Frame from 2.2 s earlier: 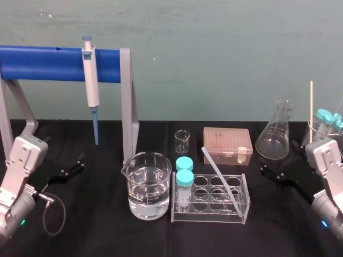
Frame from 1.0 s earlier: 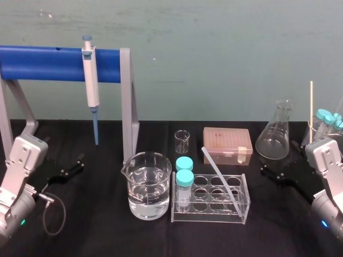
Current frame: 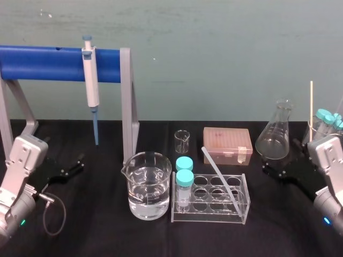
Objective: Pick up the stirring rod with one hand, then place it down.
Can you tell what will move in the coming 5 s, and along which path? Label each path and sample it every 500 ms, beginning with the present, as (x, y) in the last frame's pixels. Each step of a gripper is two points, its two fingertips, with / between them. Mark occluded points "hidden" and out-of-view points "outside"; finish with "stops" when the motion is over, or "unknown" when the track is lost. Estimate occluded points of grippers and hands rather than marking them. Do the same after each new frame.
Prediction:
translucent white stirring rod: (222, 182) (222, 182) (222, 182) (222, 182) (222, 182) (222, 182) (223, 181) (226, 178) (228, 177) (228, 166) (239, 133)
robot's right gripper: (262, 158)/(292, 143) (255, 140)/(281, 129) (231, 167)/(253, 148) (211, 185)/(230, 161) (199, 174)/(218, 151) (196, 173)/(216, 150) (198, 170)/(214, 152) (204, 165)/(210, 157) (208, 162)/(209, 160) (208, 149)/(210, 148) (222, 121)/(224, 119)

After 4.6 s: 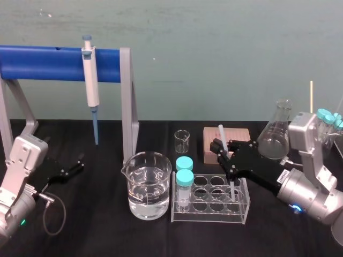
translucent white stirring rod: (228, 163) (242, 126) (253, 95) (252, 98) (252, 101) (252, 102) (251, 105) (251, 107) (250, 108) (248, 108) (246, 109)
robot's right gripper: (210, 147)/(212, 146) (225, 109)/(227, 107) (238, 77)/(240, 75) (236, 80)/(238, 79) (237, 83)/(239, 81) (236, 83)/(238, 82) (235, 86)/(237, 85) (236, 88)/(238, 86) (235, 89)/(237, 87) (232, 90)/(234, 89) (231, 90)/(233, 88)

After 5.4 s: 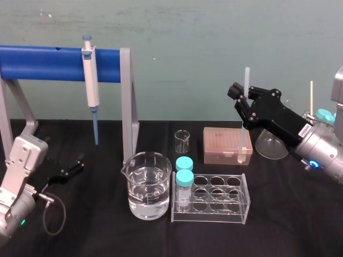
translucent white stirring rod: (244, 110) (241, 134) (240, 151) (238, 156) (235, 162) (232, 170) (230, 172) (228, 173) (225, 179) stops
robot's right gripper: (229, 91)/(231, 89) (220, 114)/(222, 112) (224, 135)/(225, 133) (221, 138)/(222, 136) (217, 147)/(219, 145) (214, 155)/(215, 153) (212, 156)/(214, 154) (210, 156)/(214, 151) (205, 161)/(217, 145) (213, 151)/(232, 131) (253, 152)/(279, 143)

